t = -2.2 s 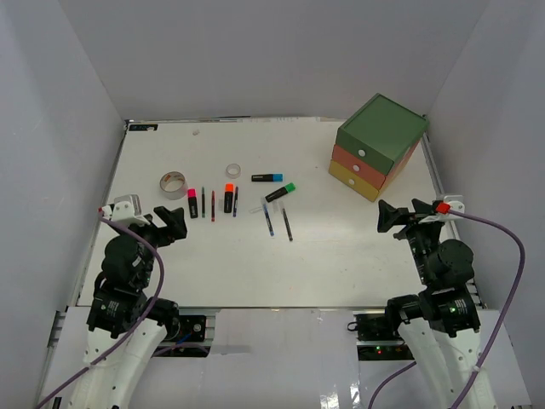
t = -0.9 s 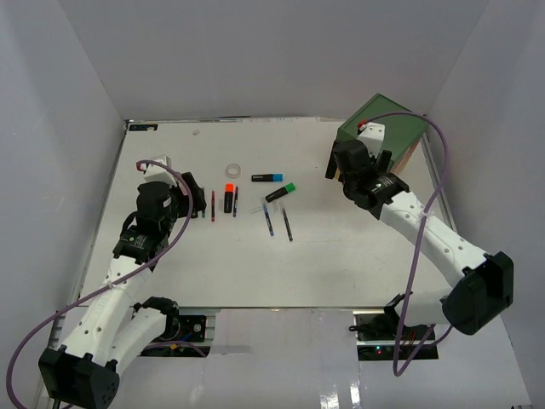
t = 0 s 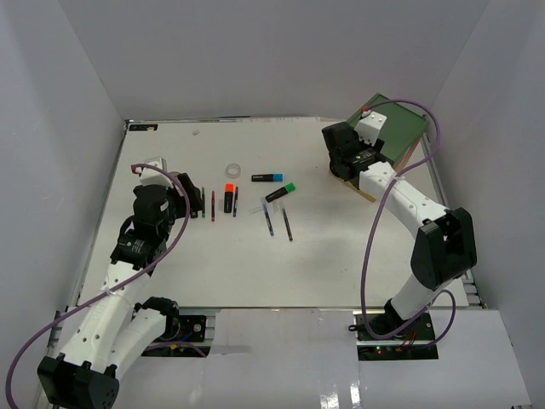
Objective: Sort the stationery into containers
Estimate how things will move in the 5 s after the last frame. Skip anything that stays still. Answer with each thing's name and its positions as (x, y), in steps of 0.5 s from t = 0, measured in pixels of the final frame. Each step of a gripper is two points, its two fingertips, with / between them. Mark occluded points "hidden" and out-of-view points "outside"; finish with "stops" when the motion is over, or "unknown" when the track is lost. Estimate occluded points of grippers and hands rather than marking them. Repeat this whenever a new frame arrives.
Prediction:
green drawer: (379, 136) (379, 136) (379, 136) (378, 137) (376, 138) (374, 141) (367, 147) (360, 152) stops
robot's right gripper: (351, 152)/(369, 161) (352, 152)/(365, 158) (358, 150)/(367, 156) (358, 151)/(366, 155) (359, 152)/(364, 155) (351, 158)/(356, 160) (343, 165)/(348, 168) (334, 170)/(340, 173) (319, 172)/(338, 177) (279, 181)/(302, 176) (259, 186)/(276, 176)

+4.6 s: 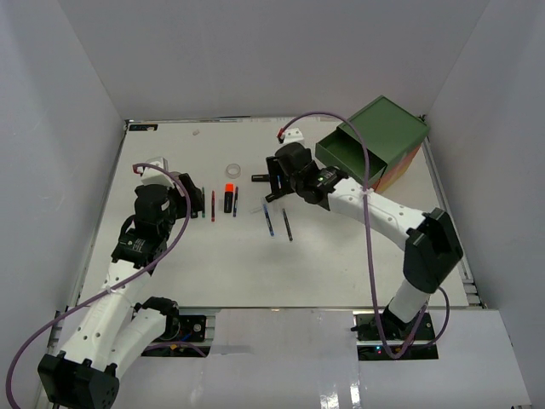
blue-capped highlighter: (267, 178) (267, 178) (267, 178) hidden (264, 181) hidden hidden hidden hidden hidden (350, 155)
robot's right gripper: (274, 182)/(297, 177) (260, 185)/(275, 173) (259, 184)/(271, 170) (259, 187)/(269, 172) (259, 185)/(267, 174) (264, 174)/(268, 169) (311, 128)/(318, 122) (335, 148)/(345, 141) (321, 152)/(339, 136) (285, 174)/(295, 155) (272, 197)/(277, 177)

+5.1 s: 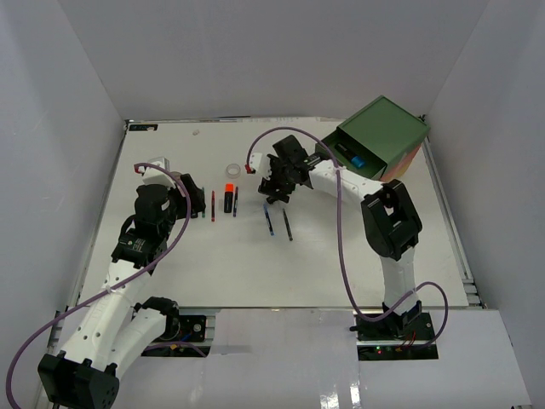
robot's right gripper: (274, 197)/(279, 178) (276, 200)/(280, 182) (276, 195)/(278, 182) (274, 185)/(275, 181) (271, 142)/(271, 141) (272, 191)/(275, 177) (272, 198)/(274, 182) (273, 191)/(275, 179) (275, 193)/(276, 184) stops

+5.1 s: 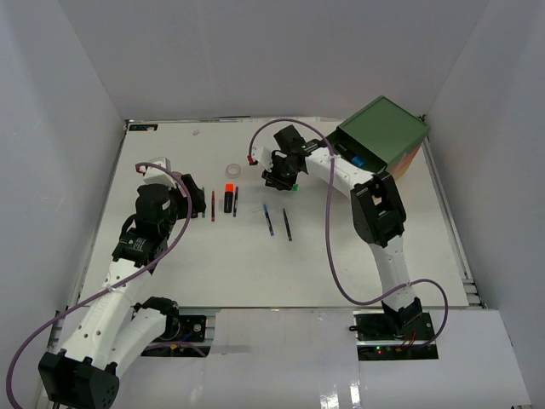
pink-capped highlighter: (192, 204) (192, 204) (192, 204) (192, 204) (192, 204) (192, 204) (192, 204) (191, 204) (190, 203) (192, 184) (249, 181)
robot's left gripper: (173, 197)/(201, 191) (173, 197)/(201, 191) (176, 198)/(203, 193) (180, 201)/(207, 196) (194, 209)/(219, 202) (187, 213)/(210, 205) (182, 217)/(199, 209) (182, 213)/(195, 208) (187, 212)/(193, 209) (190, 193)/(197, 191) (240, 187)/(246, 191)
robot's right gripper: (278, 188)/(280, 182) (295, 138)/(299, 130) (334, 146)/(341, 140) (334, 154)/(348, 142) (336, 164)/(363, 148) (322, 188)/(346, 174) (321, 188)/(344, 174) (320, 189)/(343, 175) (319, 189)/(342, 175) (315, 193)/(336, 177) (306, 189)/(325, 172)

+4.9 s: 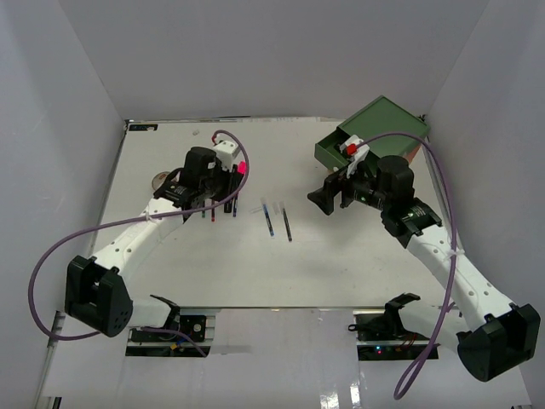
pink-capped highlighter: (238, 178) (276, 189) (279, 190) (279, 189) (280, 189) (316, 158) (348, 145) (349, 155) (346, 162) stops
robot's left gripper: (229, 187)/(236, 190) (264, 194)/(269, 200) (268, 193)/(272, 200) (269, 193)/(272, 201) (265, 189)/(274, 206) (235, 173)/(260, 189) (200, 184)/(227, 184) (201, 186)/(228, 186) (199, 192)/(225, 191) (208, 198)/(223, 195) (221, 198)/(233, 196)
robot's right gripper: (308, 194)/(327, 177) (297, 184)/(314, 170) (289, 186)/(301, 177) (283, 189)/(290, 183) (285, 186)/(287, 184) (316, 158)/(320, 156) (362, 143)/(366, 143) (348, 149)/(358, 150) (351, 149)/(373, 148) (356, 159)/(379, 156) (355, 164)/(377, 160)

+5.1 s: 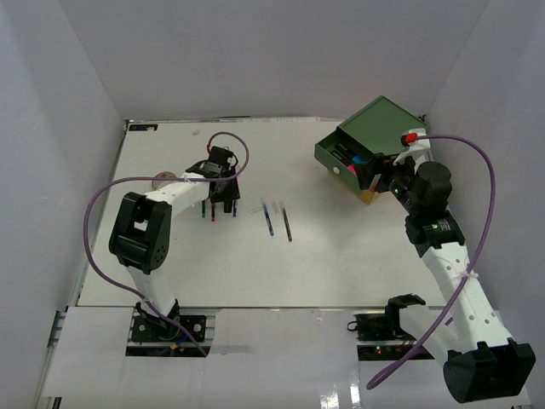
orange-capped highlighter: (228, 199) (229, 199) (229, 198) (232, 198) (249, 179) (265, 187) (276, 193) hidden (332, 152) (346, 163) (356, 170)
dark purple pen: (236, 202) (238, 202) (246, 201) (248, 201) (249, 201) hidden hidden hidden (249, 201) stops
robot's left gripper: (223, 199)/(235, 197) (224, 202)/(233, 201) (223, 202)/(233, 201) (226, 202)/(233, 201) (246, 175)/(253, 178) (265, 188)/(270, 195) (270, 190)/(274, 198) (268, 184)/(277, 202) (238, 175)/(263, 189) (214, 179)/(240, 181) (216, 180)/(242, 182)
robot's right gripper: (355, 164)/(377, 160) (355, 165)/(378, 161) (355, 165)/(378, 161) (355, 165)/(377, 161) (333, 170)/(354, 160) (293, 181)/(307, 170) (276, 187)/(287, 178) (281, 184)/(283, 182) (342, 146)/(345, 145) (350, 153)/(357, 152) (343, 146)/(362, 139)

